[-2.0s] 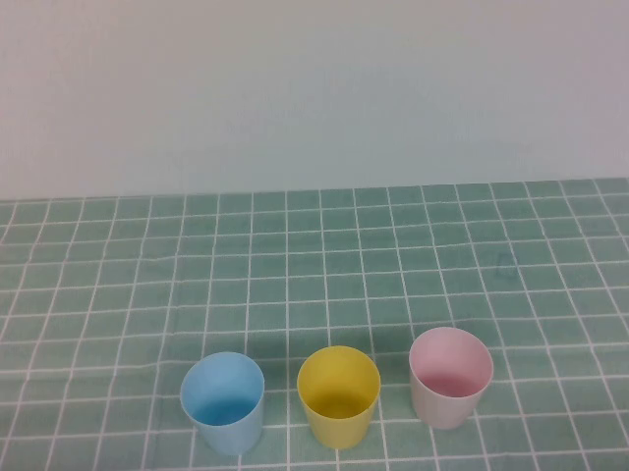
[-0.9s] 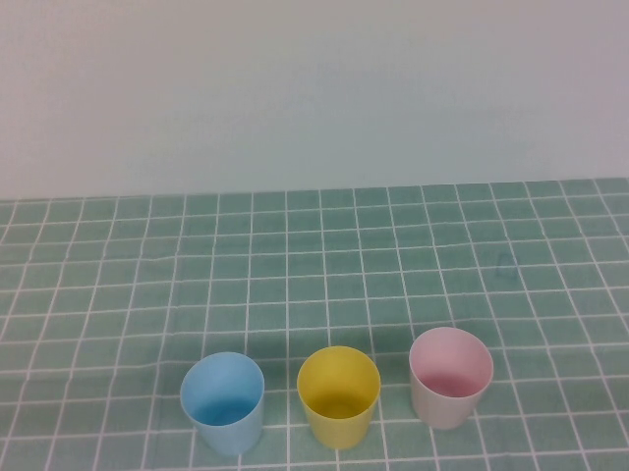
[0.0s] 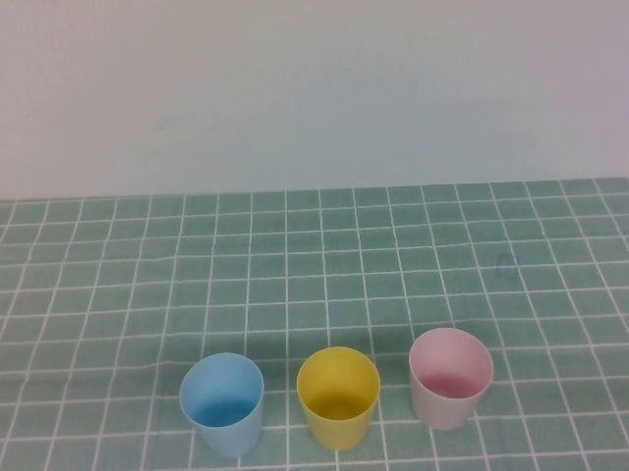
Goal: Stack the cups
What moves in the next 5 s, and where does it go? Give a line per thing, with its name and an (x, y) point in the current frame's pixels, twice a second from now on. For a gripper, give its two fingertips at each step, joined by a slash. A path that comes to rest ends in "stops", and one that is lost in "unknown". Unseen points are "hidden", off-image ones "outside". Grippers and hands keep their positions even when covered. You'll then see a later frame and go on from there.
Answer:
blue cup: (223, 402) (223, 402) (223, 402) (223, 402) (223, 402) (223, 402) (224, 360) (240, 324) (317, 356) (336, 371) (341, 381)
robot's left gripper: outside outside (97, 313)/(97, 313) (189, 339)/(189, 339) (162, 350)/(191, 352) (166, 370)/(196, 373) (182, 386)/(186, 387) (216, 286)/(216, 286) (299, 323)/(299, 323) (294, 331)/(294, 331) (268, 319)/(279, 324)

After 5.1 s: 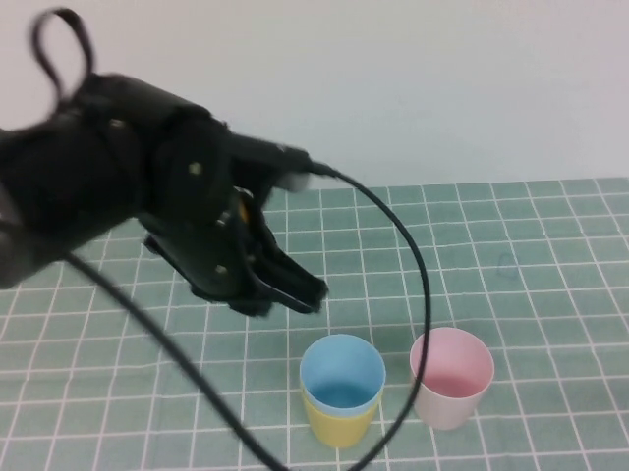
pink cup: (450, 377) (450, 377) (450, 377) (450, 377) (464, 371) (458, 351) (363, 307) (351, 347) (346, 358) (340, 369) (338, 373)
robot's left gripper: (248, 295)/(258, 299) (162, 237)/(162, 237) (96, 298)/(96, 298) (44, 291)/(44, 291) (7, 285)/(7, 285) (5, 284)/(5, 284) (5, 283)/(5, 283) (7, 284)/(7, 284) (9, 284)/(9, 284) (56, 279)/(56, 279) (76, 290)/(76, 290)
robot's right gripper: outside outside (569, 350)/(569, 350) (475, 335)/(503, 318) (463, 368)/(487, 353) (499, 320)/(501, 319) (376, 286)/(378, 284) (364, 318)/(365, 316) (354, 331)/(367, 315) (390, 246)/(394, 241) (524, 298)/(524, 298)

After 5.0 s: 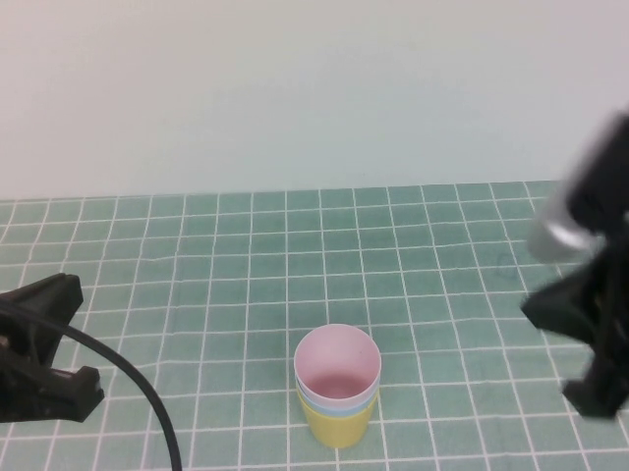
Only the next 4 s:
robot's left gripper: (76, 290)/(76, 290) (75, 290)/(75, 290) outside outside outside outside outside outside outside
robot's right gripper: (524, 298)/(524, 298) outside outside outside outside outside outside outside outside

